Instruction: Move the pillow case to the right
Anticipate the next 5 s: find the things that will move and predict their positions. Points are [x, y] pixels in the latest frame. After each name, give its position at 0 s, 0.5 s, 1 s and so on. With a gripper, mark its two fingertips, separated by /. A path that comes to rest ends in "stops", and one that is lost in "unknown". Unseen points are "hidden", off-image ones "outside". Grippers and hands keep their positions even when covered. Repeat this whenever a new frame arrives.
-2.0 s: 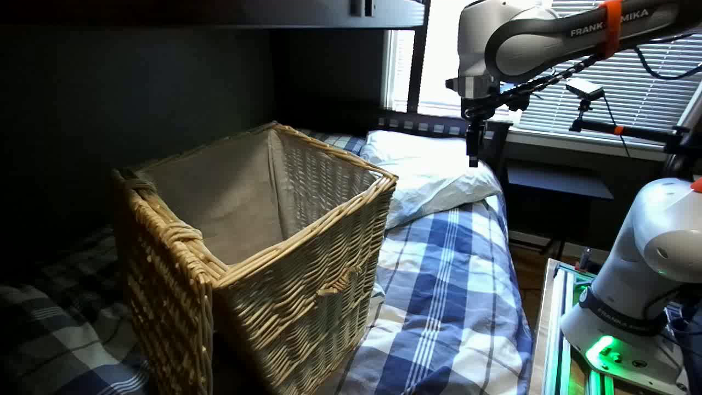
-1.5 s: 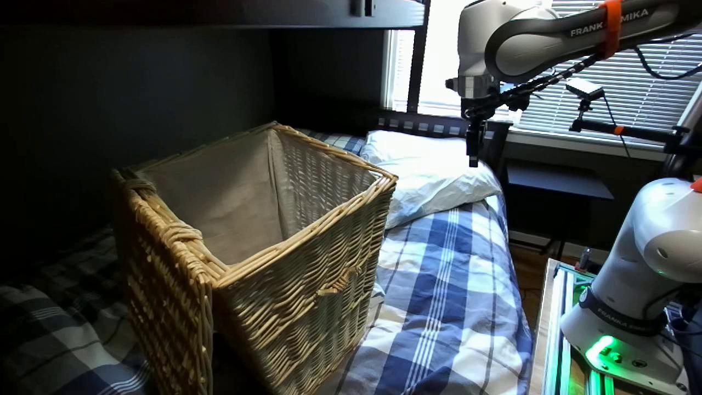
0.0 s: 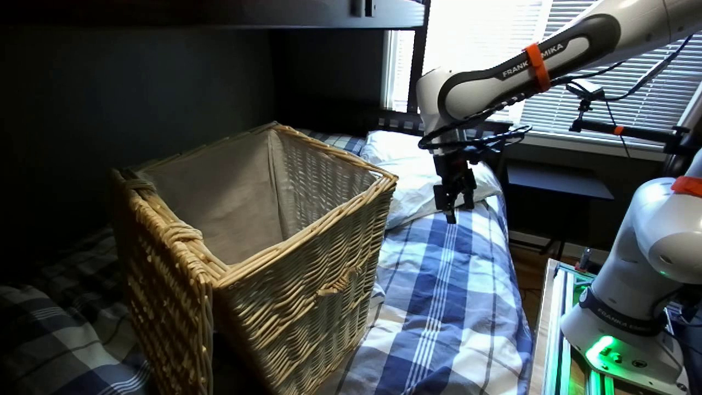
gripper: [470, 209]/[453, 223] [466, 213]/[449, 226] [444, 225]/[426, 236] [403, 240]/[381, 247] [382, 245]/[358, 246] [369, 249]/[346, 248] [369, 247]/[345, 247] [375, 235]/[351, 232] [378, 242]/[353, 238] [375, 257]/[349, 253] [357, 265]/[333, 258]

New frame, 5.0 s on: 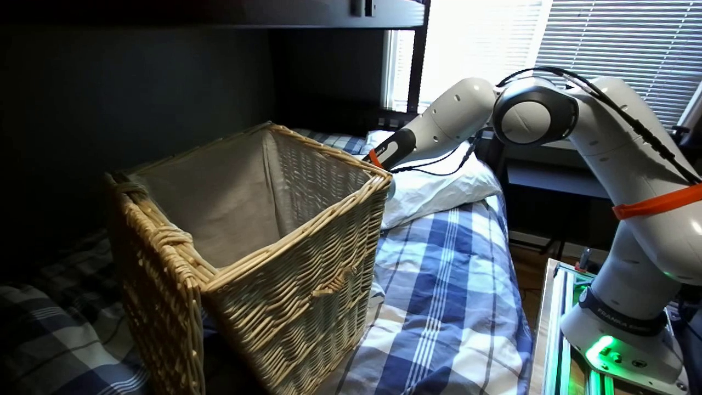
white pillow case: [347, 276] [347, 276] [347, 276] [348, 275] [349, 273] [357, 264] [370, 245] [376, 234] stops
gripper: [357, 265]/[333, 258] [349, 264]/[328, 255] [337, 264]/[323, 257] [328, 261]/[325, 259] [334, 260]/[333, 259] [354, 236]/[353, 235] [370, 204]/[369, 203] [390, 186]/[389, 186] [387, 180]/[377, 175] [400, 179]/[389, 173] [407, 190]/[398, 187]

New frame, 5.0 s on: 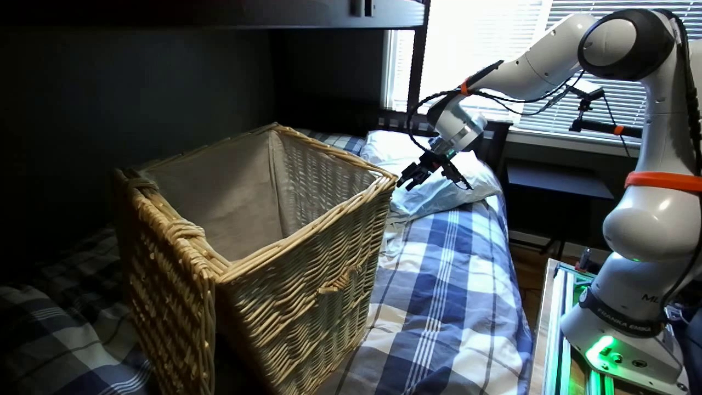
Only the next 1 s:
gripper: [407, 190]/[398, 187] [408, 188]/[399, 186] [407, 167]/[397, 172]

